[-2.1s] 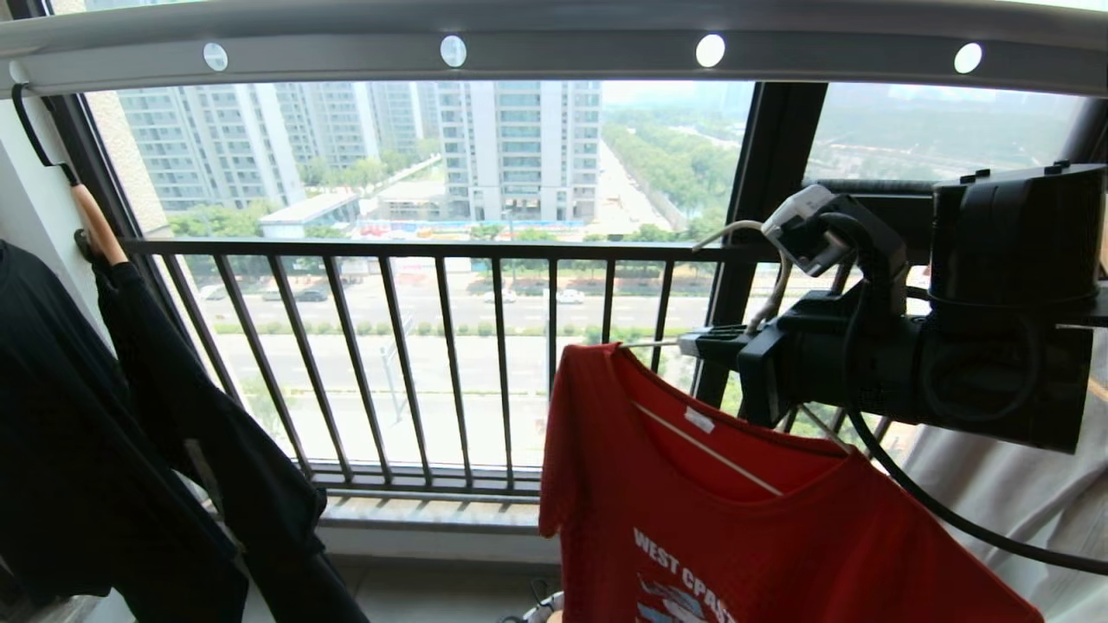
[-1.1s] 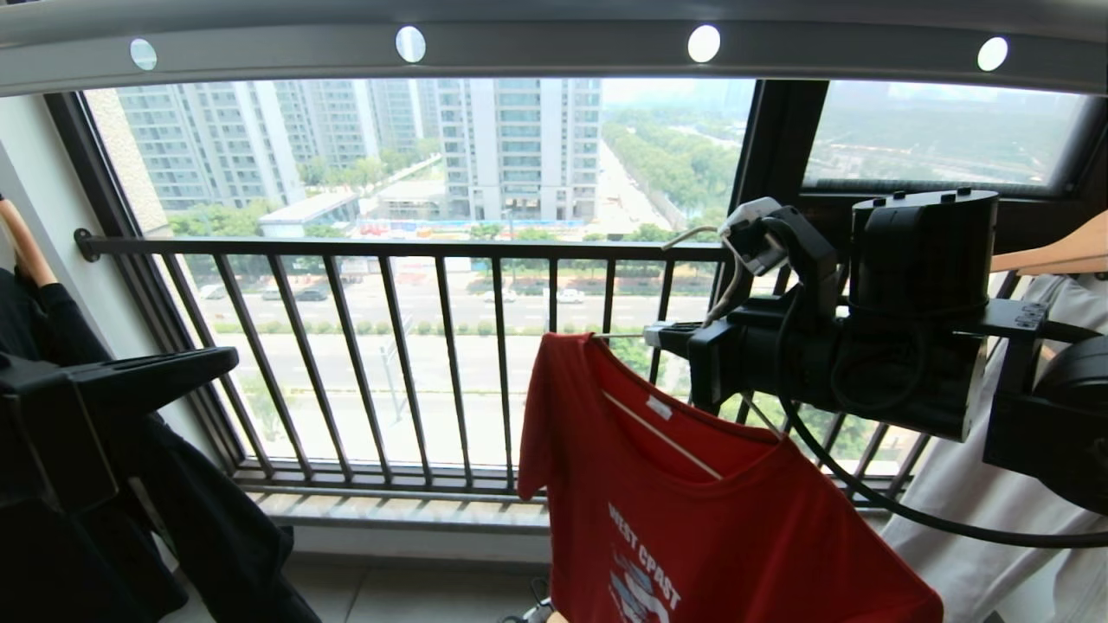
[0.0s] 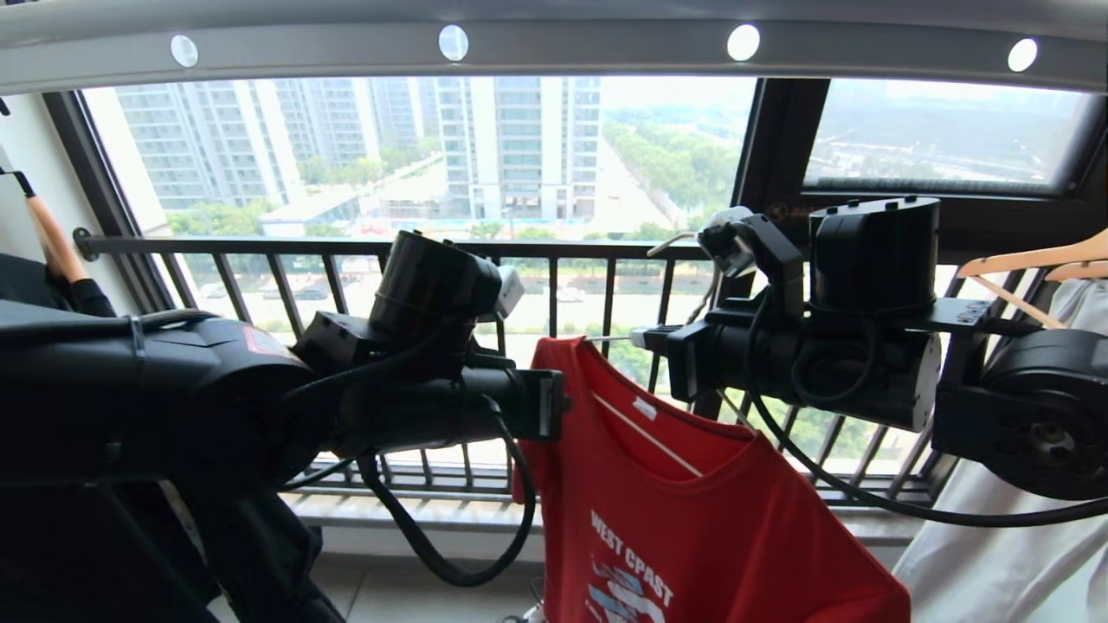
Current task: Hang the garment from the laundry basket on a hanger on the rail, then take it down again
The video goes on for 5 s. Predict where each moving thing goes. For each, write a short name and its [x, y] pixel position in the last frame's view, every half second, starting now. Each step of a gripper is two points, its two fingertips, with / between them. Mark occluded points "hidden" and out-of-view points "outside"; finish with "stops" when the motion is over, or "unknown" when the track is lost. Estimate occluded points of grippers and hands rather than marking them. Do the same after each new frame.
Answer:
red printed T-shirt: [692, 521] [692, 516] [692, 519] [691, 522] [688, 522] [683, 521] [674, 518] [663, 513] stops
white wire hanger: [713, 414] [719, 408] [718, 410] [719, 412] [717, 411] [712, 409] [702, 405] [688, 400] [674, 393] [667, 384] [660, 374]
robot's left gripper: [546, 396]/[572, 398] [525, 371]/[589, 369] [517, 369]/[594, 366] [511, 370]/[593, 367] [484, 350]/[566, 345] [495, 346]/[544, 342] [513, 335]/[516, 335] [487, 316]/[490, 315] [481, 324]/[483, 324] [499, 349]/[502, 349] [525, 366]/[528, 366]
robot's right gripper: [637, 337]/[641, 336] [641, 332]/[645, 330] [638, 336]/[642, 333] [634, 339]/[639, 336] [635, 337]/[639, 334] [634, 337]/[639, 335] [633, 339]/[638, 337] [633, 342]/[637, 340] [632, 347]/[636, 344] [631, 342]/[635, 340] [626, 305]/[631, 304]

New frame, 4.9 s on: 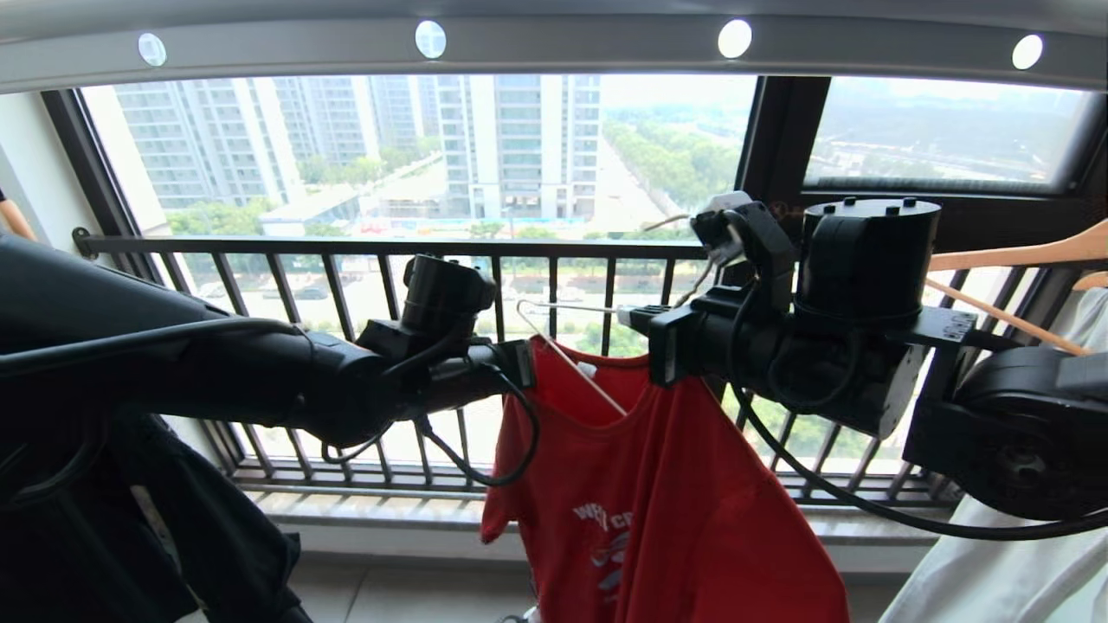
red printed T-shirt: [661, 507] [652, 496] [643, 484] [642, 481] [620, 466] [599, 455] [593, 452] [594, 453] [600, 467] [607, 472] [613, 478]
white wire hanger: [661, 376] [651, 361] [640, 347] [639, 338] [638, 336] [635, 332] [628, 337] [620, 346] [620, 358] stops
robot's left gripper: [521, 363]/[523, 363] [537, 365]/[540, 365] [537, 374]/[540, 374] [559, 413]/[562, 413] [467, 326]/[470, 325] [440, 277]/[443, 276] [442, 266]/[445, 265] [443, 264]/[445, 263] [447, 271]/[449, 270] [448, 277]/[451, 276] [457, 298]/[459, 297]
robot's right gripper: [626, 315]/[630, 313] [625, 272]/[630, 271] [624, 270]/[629, 270] [626, 262]/[630, 262] [626, 269]/[631, 269] [627, 274]/[632, 273] [624, 287]/[629, 286] [612, 306]/[617, 305] [604, 322]/[609, 321] stops

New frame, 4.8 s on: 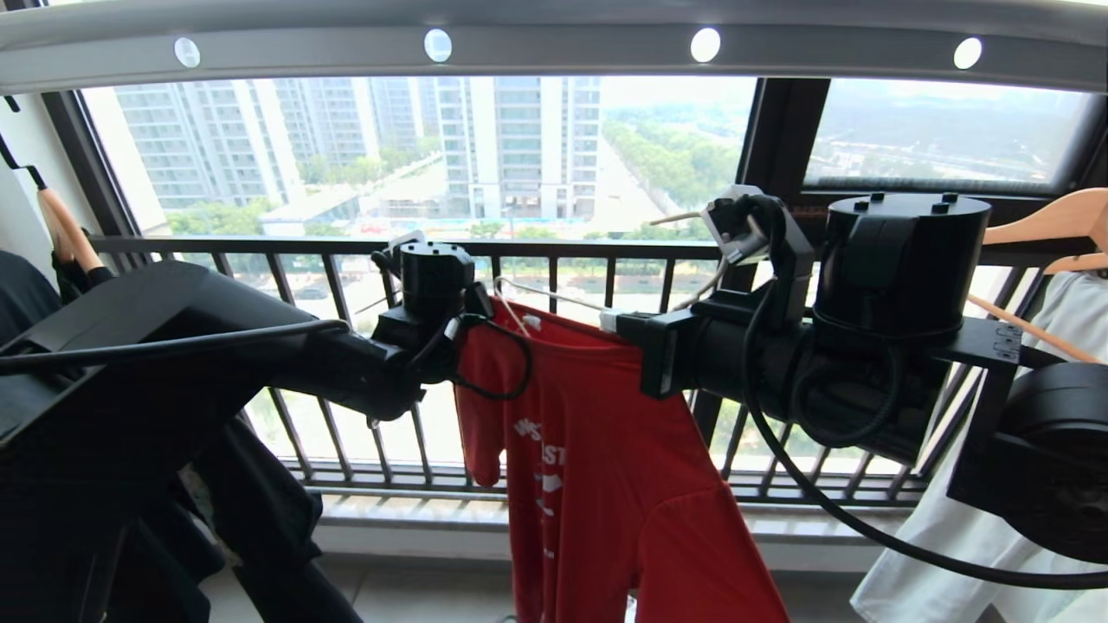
red printed T-shirt: [611, 474] [616, 484] [630, 505] [620, 560] [605, 561] [590, 557] [574, 556] [561, 570] [570, 573] [570, 568] [572, 589]
white wire hanger: [627, 360] [623, 360] [616, 350] [623, 358] [642, 352] [661, 345] [679, 339] stops
robot's left gripper: [454, 291]/[456, 290] [466, 310]/[468, 310] [510, 341]/[513, 341] [539, 386]/[542, 387] [547, 388]/[549, 388] [553, 401]/[556, 402] [554, 424]/[557, 424] [555, 447]/[558, 448] [542, 451]/[574, 462] [521, 456]/[575, 481] [509, 478]/[571, 504]
robot's right gripper: [605, 324]/[610, 323] [601, 323]/[605, 321] [596, 296]/[600, 296] [604, 269]/[609, 268] [642, 250]/[647, 250] [653, 253]/[658, 252] stops

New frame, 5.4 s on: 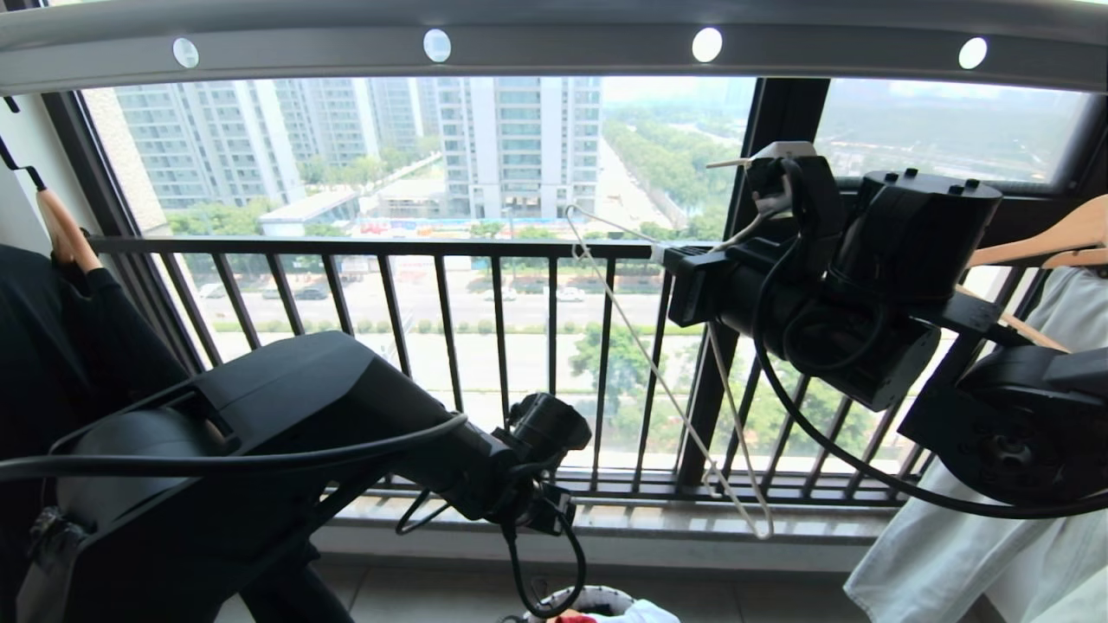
white wire hanger: [680, 343] [679, 349] [681, 360] [698, 340] [732, 309] [732, 278] [716, 260] [709, 247] [715, 236] stops
robot's left gripper: [501, 490]/[569, 511] [500, 490]/[539, 504] [498, 438]/[501, 439] [471, 383]/[475, 383] [457, 361]/[460, 361] [456, 363]/[459, 363] [454, 360]/[457, 361] stops
robot's right gripper: [659, 253]/[663, 252] [656, 260]/[661, 259] [654, 274]/[659, 273] [674, 249]/[679, 248] [708, 221]/[713, 220] [704, 184]/[709, 182] [684, 169]/[690, 167] [670, 164]/[676, 162] [695, 154]/[701, 152] [688, 156]/[694, 155] [684, 168]/[690, 166]

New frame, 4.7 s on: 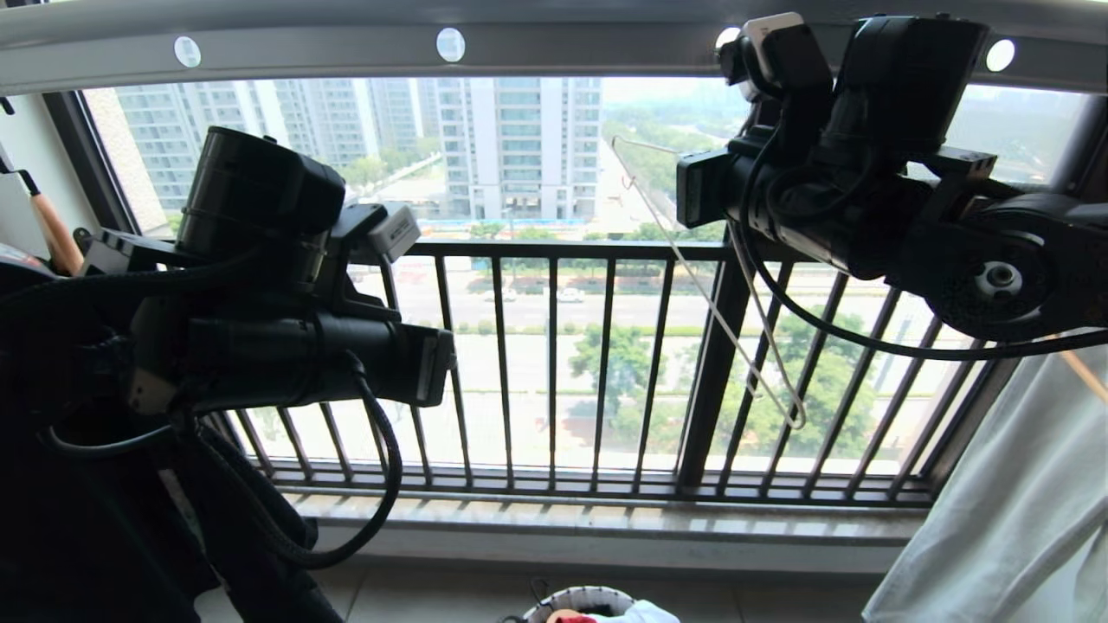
white wire hanger: [715, 234] [725, 237] [726, 245] [731, 253] [784, 262] [716, 273] [668, 261] [659, 243] [652, 242] [659, 256] [686, 275]
robot's left gripper: [452, 355]/[455, 356] [450, 354]/[453, 354] [450, 355]/[453, 356] [445, 356]/[448, 357] [450, 358]/[453, 359] [466, 374]/[469, 375] [463, 374]/[466, 375] [332, 394]/[336, 396] outside outside outside
robot's right gripper: [684, 164]/[690, 162] [689, 167]/[694, 165] [676, 182]/[705, 171] [673, 204]/[744, 176] [776, 195]/[880, 164] [923, 232]/[1032, 192] [1024, 267]/[1075, 243] outside outside stops

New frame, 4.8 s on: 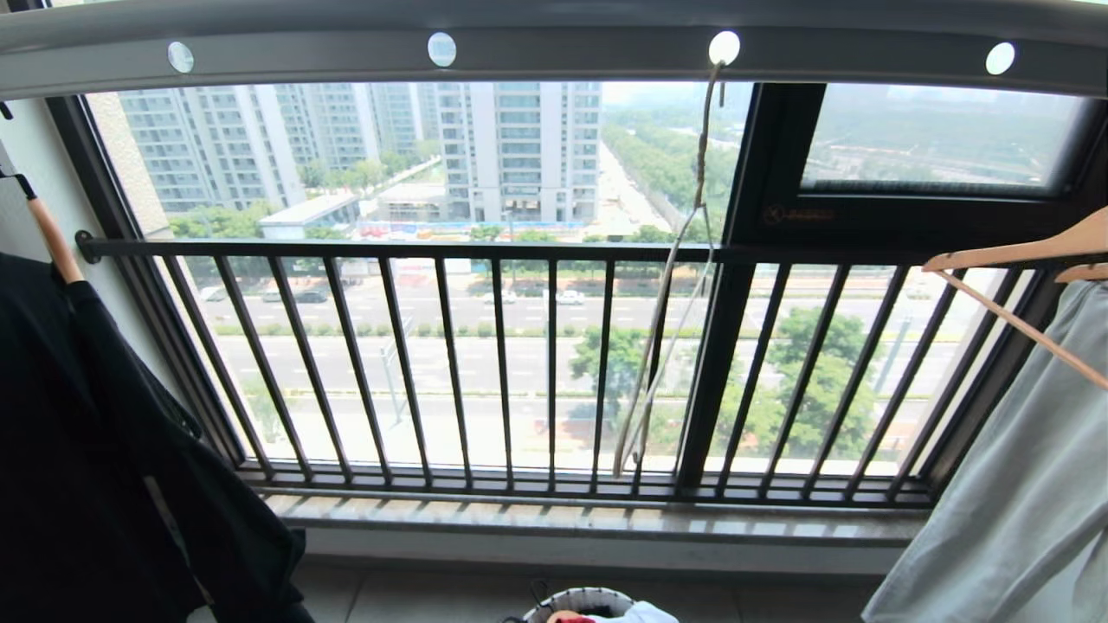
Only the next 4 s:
white wire hanger: [673, 272] [705, 279] [739, 287] [724, 254] [748, 254] [738, 251] [730, 250] stops

